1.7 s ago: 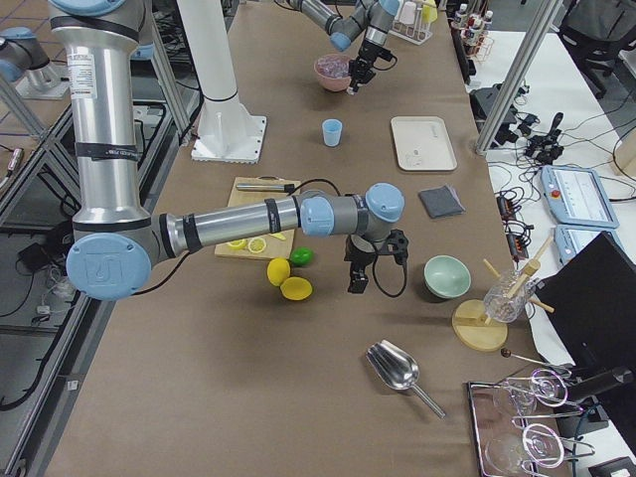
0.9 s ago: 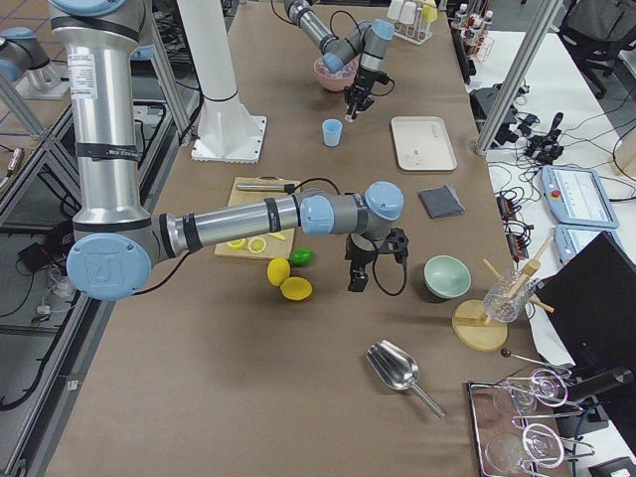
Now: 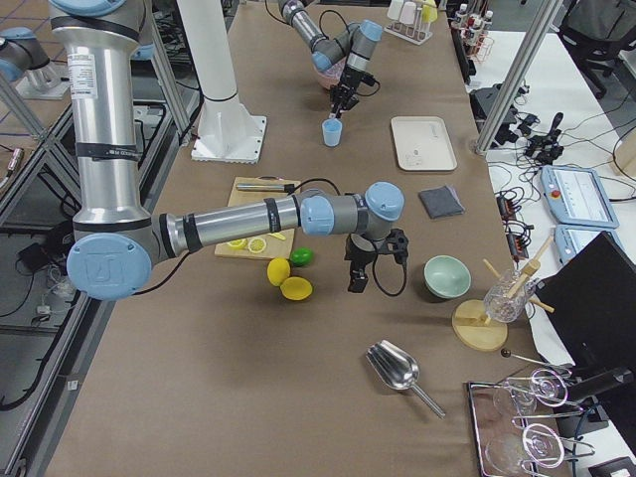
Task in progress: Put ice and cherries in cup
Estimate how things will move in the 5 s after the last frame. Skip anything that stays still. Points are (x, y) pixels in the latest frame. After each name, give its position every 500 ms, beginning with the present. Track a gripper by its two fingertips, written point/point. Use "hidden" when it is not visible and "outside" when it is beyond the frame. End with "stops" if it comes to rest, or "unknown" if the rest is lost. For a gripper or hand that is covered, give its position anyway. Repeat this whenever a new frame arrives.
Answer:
robot's left gripper: (333, 117)/(337, 120) (329, 118)/(333, 121) (328, 113)/(339, 121) (339, 95)/(352, 103) (355, 72)/(364, 79) (350, 47)/(350, 59) (340, 45)/(331, 56) (332, 53)/(321, 63) stops

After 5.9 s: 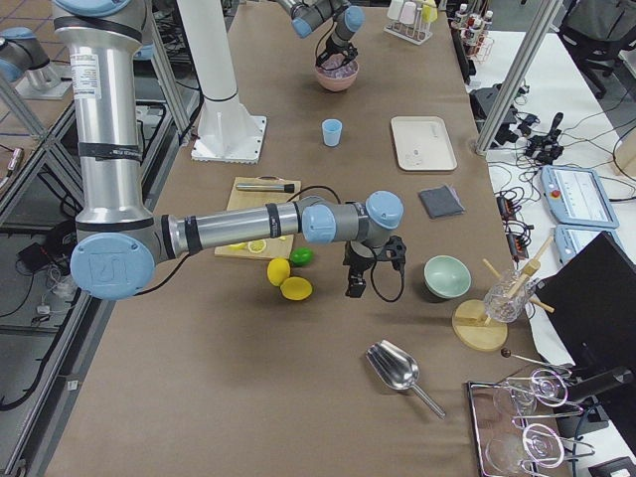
clear ice cube: (325, 68) (325, 68) (325, 68) (325, 66) (324, 64) (325, 62) (334, 71) (344, 79) (340, 92) (333, 107) hidden
robot's left gripper: (326, 59)/(318, 66) (326, 59)/(318, 66) (327, 58)/(318, 67) (327, 59)/(319, 67) (325, 59)/(320, 64) (330, 56)/(324, 61) (337, 57)/(334, 62) (344, 73)/(343, 78) (349, 92)/(350, 97) (336, 110)/(338, 114) (328, 116)/(329, 121)

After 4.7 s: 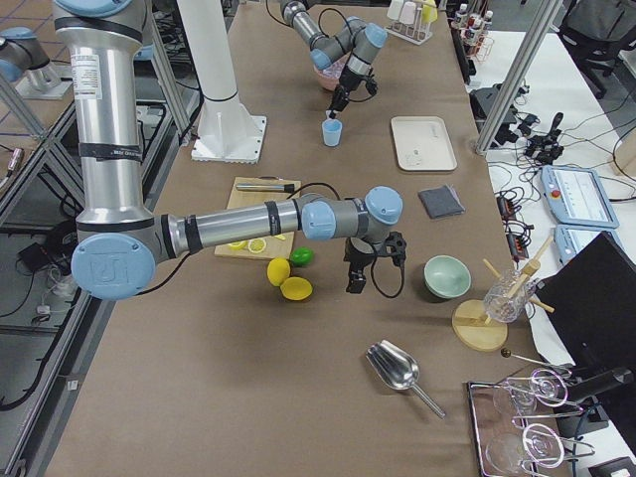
robot's left gripper: (329, 115)/(331, 119) (329, 118)/(330, 123) (330, 117)/(332, 124) (337, 109)/(340, 118) (367, 82)/(373, 89) (390, 42)/(391, 52) (389, 0)/(384, 10) outside stops
robot's right gripper: (347, 263)/(350, 291) (347, 263)/(350, 291) (347, 263)/(350, 291) (347, 263)/(350, 291) (351, 249)/(355, 276) (359, 222)/(361, 247) (359, 205)/(360, 227) (356, 197)/(358, 218) (359, 217)/(362, 237) (358, 220)/(357, 240) (352, 216)/(350, 237)

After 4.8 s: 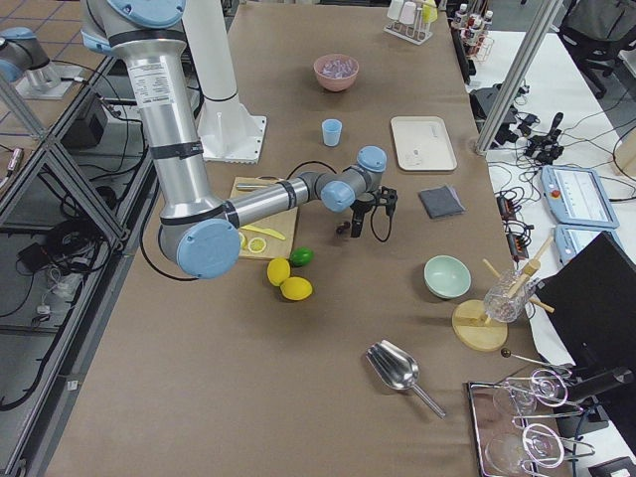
robot's right gripper: (356, 217)/(354, 238) (348, 216)/(345, 237) (346, 216)/(343, 236) (344, 218)/(341, 238) (343, 221)/(341, 235) (342, 221)/(341, 225) (344, 201)/(343, 205) (352, 168)/(351, 171) (347, 135)/(346, 137) (327, 124)/(326, 127) (328, 114)/(327, 116)

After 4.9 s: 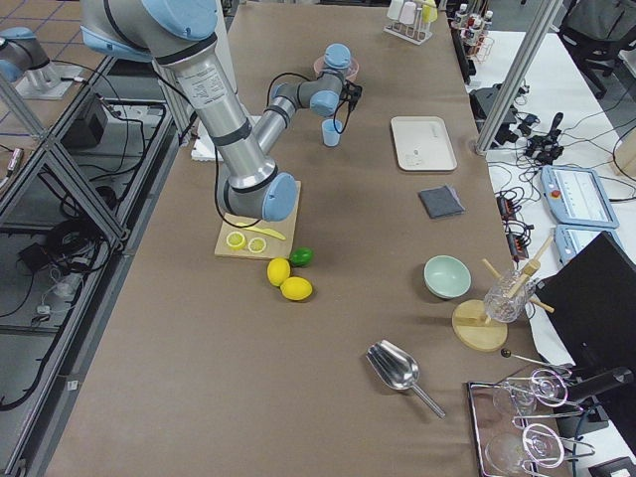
robot's left gripper: outside/(363, 2) outside/(363, 3) outside/(364, 2) outside/(365, 2) outside/(366, 2) outside outside outside outside outside outside
robot's right gripper: (327, 115)/(326, 118) (333, 116)/(332, 119) (335, 118)/(334, 120) (334, 115)/(330, 127) (338, 116)/(331, 135) (346, 144)/(343, 163) (359, 190)/(362, 211) (361, 253)/(365, 282) (355, 297)/(353, 331) (351, 306)/(346, 340) (353, 301)/(349, 336)

